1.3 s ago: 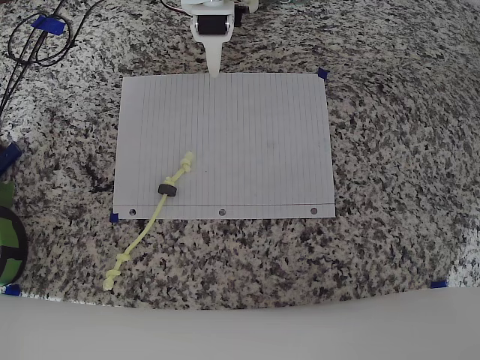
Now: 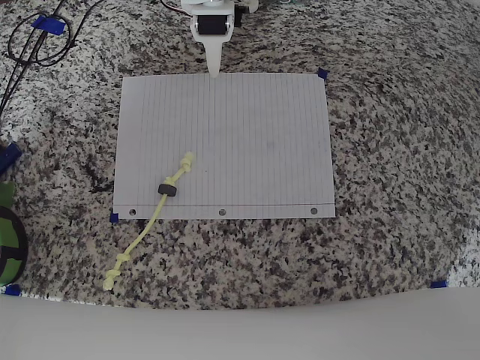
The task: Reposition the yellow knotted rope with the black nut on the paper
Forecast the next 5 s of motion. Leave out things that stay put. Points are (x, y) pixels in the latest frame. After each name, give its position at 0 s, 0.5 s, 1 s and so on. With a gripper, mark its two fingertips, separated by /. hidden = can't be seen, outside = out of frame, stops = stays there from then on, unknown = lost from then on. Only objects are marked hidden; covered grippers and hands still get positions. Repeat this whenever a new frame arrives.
yellow knotted rope with black nut: (149, 220) (149, 220) (149, 220) (149, 220) (149, 220) (149, 220) (149, 220) (149, 219) (149, 219) (142, 219) (131, 180)
white gripper with green tape: (215, 76)/(215, 77) (215, 74)/(215, 76) (215, 73)/(215, 74) (212, 77)/(212, 78) (194, 103)/(198, 106) (177, 129)/(184, 133) (172, 150)/(187, 158) (177, 162)/(195, 170) (178, 165)/(194, 171) (172, 164)/(185, 172) (150, 139)/(154, 144)

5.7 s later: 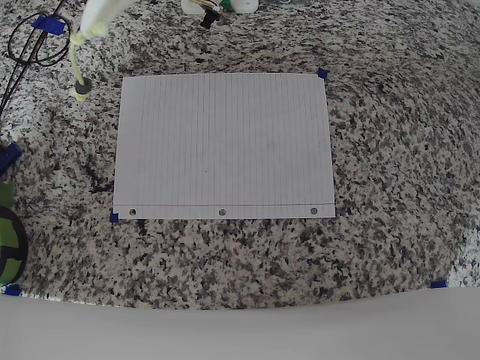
yellow knotted rope with black nut: (81, 61) (118, 85) (171, 99) (206, 110) (215, 117) (219, 120) stops
white gripper with green tape: (86, 35)/(82, 32) (134, 70)/(132, 69) (205, 77)/(214, 75) (244, 82)/(263, 80) (236, 85)/(263, 86) (203, 83)/(223, 94) (182, 115)/(191, 129) (164, 129)/(173, 145) (153, 135)/(167, 150) (150, 139)/(167, 153) (151, 139)/(165, 148)

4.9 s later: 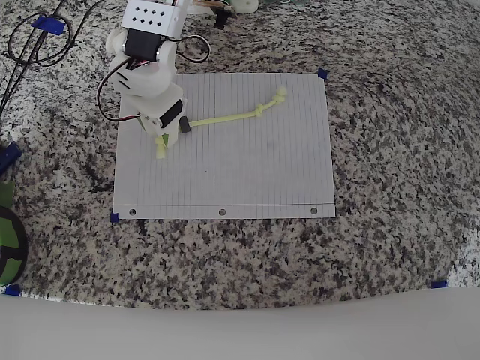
yellow knotted rope with black nut: (219, 120) (216, 122) (179, 137) (101, 70) (101, 57) (151, 79) (180, 89) (201, 90) (211, 101) stops
white gripper with green tape: (151, 139)/(167, 149) (151, 138)/(159, 143) (123, 131)/(123, 139) (72, 48)/(69, 49) (81, 35)/(81, 35) (132, 70)/(139, 73) (194, 89)/(208, 93) (234, 93)/(250, 88) (243, 95)/(266, 91) (227, 96)/(246, 91) (201, 103)/(211, 108)

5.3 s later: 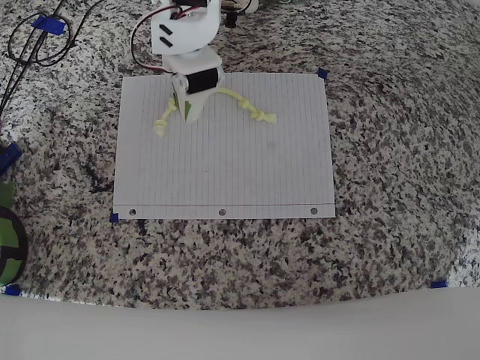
yellow knotted rope with black nut: (212, 104) (212, 104) (204, 111) (199, 115) (199, 115) (199, 115) (206, 112) (213, 110) (216, 107) stops
white gripper with green tape: (181, 111)/(187, 124) (174, 112)/(176, 131) (153, 105)/(152, 120) (176, 109)/(176, 125) (207, 116)/(209, 132) (221, 119)/(222, 133) (230, 119)/(232, 130) (240, 119)/(242, 128) (248, 119)/(252, 128) (217, 117)/(222, 128) (196, 99)/(199, 106)

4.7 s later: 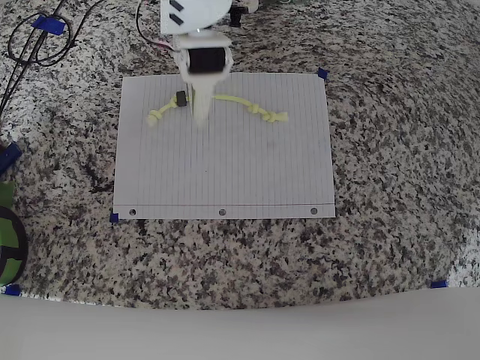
white gripper with green tape: (195, 116)/(200, 128) (197, 88)/(198, 91) (201, 73)/(201, 74) (202, 71)/(202, 73) (211, 72)/(211, 74) (216, 73)/(216, 75) stops

